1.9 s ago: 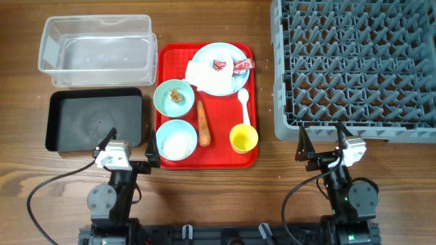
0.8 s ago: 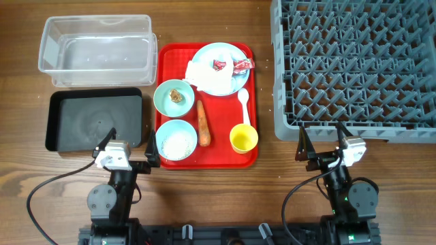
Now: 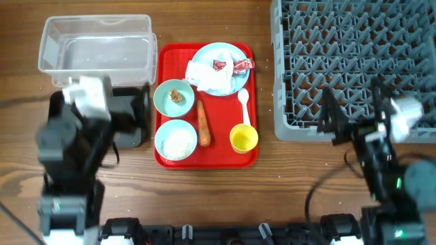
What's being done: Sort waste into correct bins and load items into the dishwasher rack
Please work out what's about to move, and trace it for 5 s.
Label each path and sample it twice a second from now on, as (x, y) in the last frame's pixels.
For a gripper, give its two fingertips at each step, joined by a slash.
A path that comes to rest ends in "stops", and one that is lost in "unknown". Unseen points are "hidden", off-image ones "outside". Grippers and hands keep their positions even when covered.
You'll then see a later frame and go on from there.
crumpled white napkin: (211, 74) (211, 74) (211, 74) (211, 77) (213, 72) (155, 51) (116, 48) (108, 56) (99, 57) stops
robot's left gripper: (104, 77)/(146, 84) (164, 13)/(199, 19) (202, 60)/(231, 68) (204, 70)/(231, 79) (221, 78)/(221, 78) (150, 23)/(150, 23) (97, 39)/(129, 33) (90, 37)/(115, 28) (114, 39)/(129, 31) (214, 40)/(237, 53) (218, 60)/(233, 71)
robot's right gripper: (324, 85)/(370, 75) (299, 66)/(335, 63) (297, 79)/(333, 77) (295, 78)/(330, 77) (295, 78)/(330, 78) (295, 79)/(330, 78) (295, 79)/(330, 78) (295, 79)/(330, 78) (294, 79)/(329, 78) (292, 81)/(325, 82) (292, 82)/(325, 83)

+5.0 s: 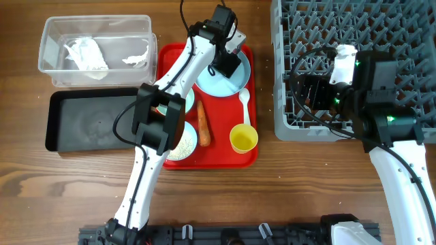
green bowl: (174, 98) (174, 98) (174, 98) (174, 98) (174, 98) (164, 99) (140, 102) (118, 105) (106, 102) (108, 92) (137, 83)
brown food scrap: hidden (176, 95) (176, 95) (176, 95) (176, 95) (165, 97) (138, 102) (122, 105) hidden hidden (131, 123)
robot's left gripper: (218, 60)/(233, 71) (213, 57)/(213, 57) (93, 51)/(124, 46) (129, 65)/(156, 61) (195, 100)/(211, 101) (194, 100)/(194, 100) (172, 86)/(172, 86) (123, 96)/(123, 96) (99, 93)/(99, 93) (95, 85)/(95, 85) (152, 61)/(152, 61)
robot's right gripper: (292, 82)/(325, 83) (292, 83)/(325, 84) (292, 82)/(325, 85) (292, 82)/(325, 85) (289, 85)/(322, 88) stops

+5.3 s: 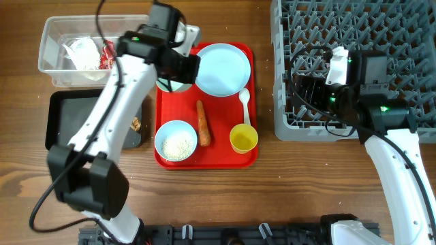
green bowl: (174, 74) (178, 94) hidden hidden hidden hidden (178, 94) stops
light blue bowl: (176, 140) (176, 140) (176, 140) (175, 141) (172, 140) (146, 123) (106, 97) (100, 96) (97, 95) (101, 94) (121, 99)
white rice: (178, 146) (178, 146) (178, 146) (177, 146) (174, 145) (147, 130) (104, 105) (102, 117) (101, 123) stops
robot's left gripper: (192, 73)/(192, 73) (183, 92)/(202, 97) (180, 117)/(202, 121) (185, 145)/(198, 147) (190, 148)/(191, 148) (178, 121)/(178, 121) (120, 88)/(120, 88) (105, 96)/(105, 96) (93, 87)/(93, 87) (93, 87)/(93, 87) (131, 84)/(131, 84)

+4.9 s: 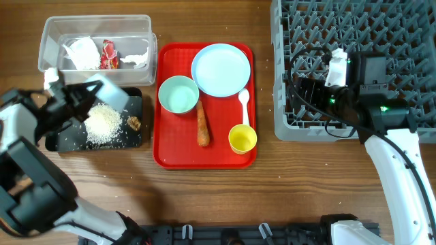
light blue bowl: (108, 92) (157, 120) (176, 134) (176, 134) (176, 131) stops
yellow cup: (243, 139) (243, 139) (243, 139) (243, 139) (243, 139) (243, 139) (243, 139) (242, 139) (237, 128) (220, 67) (225, 62)
robot's left gripper: (103, 83)/(103, 83) (179, 127)/(179, 127) (191, 142)/(200, 145) (181, 143)/(194, 146) (172, 135)/(190, 138) (190, 82)/(211, 85) (216, 106)/(234, 113) (229, 126)/(240, 131) (231, 132)/(231, 132) (211, 67)/(211, 67) (221, 63)/(221, 63)
robot's right gripper: (288, 89)/(321, 93) (288, 88)/(320, 91) (288, 88)/(320, 91) (288, 88)/(320, 91) (288, 88)/(320, 91) (288, 86)/(320, 90) (288, 87)/(320, 91) (288, 87)/(320, 91) (288, 88)/(319, 91) (272, 65)/(298, 61) (251, 67)/(255, 50)

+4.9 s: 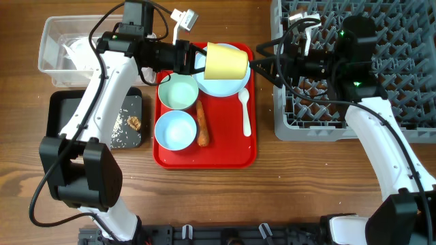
yellow cup: (225, 62) (225, 59) (227, 59) (283, 38) (306, 71) (315, 97) (319, 113) stops
robot's left gripper: (221, 63)/(221, 63) (222, 60)/(222, 60) (226, 62)/(226, 62) (225, 62)/(227, 62) (209, 74)/(218, 74) (203, 74)/(213, 74) (202, 74)/(214, 74) (178, 81)/(197, 81) (129, 90)/(149, 85) (125, 92)/(146, 86) (124, 93)/(147, 85)
robot's right gripper: (251, 65)/(256, 49) (230, 77)/(233, 60) (230, 70)/(232, 56) (286, 48)/(290, 40) (309, 73)/(325, 78) (329, 99)/(351, 105) (305, 105)/(338, 113) (301, 75)/(331, 82) (212, 69)/(233, 69) (192, 85)/(203, 87) (194, 91)/(196, 92)

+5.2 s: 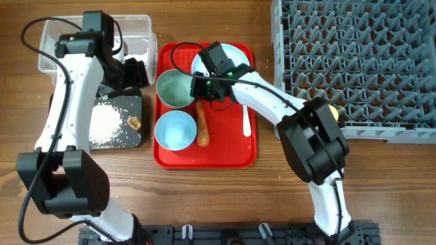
green bowl: (176, 88) (240, 25) (282, 19) (318, 16) (318, 21) (308, 28) (298, 35) (295, 36) stops
robot's right gripper: (194, 92)/(194, 92) (262, 33)/(263, 33) outside (335, 4)/(335, 4) (325, 4)/(325, 4) (294, 19)/outside (289, 4)/outside (227, 33)/(252, 17) (195, 94)/(213, 85) (190, 122)/(202, 123) (189, 128)/(198, 129)

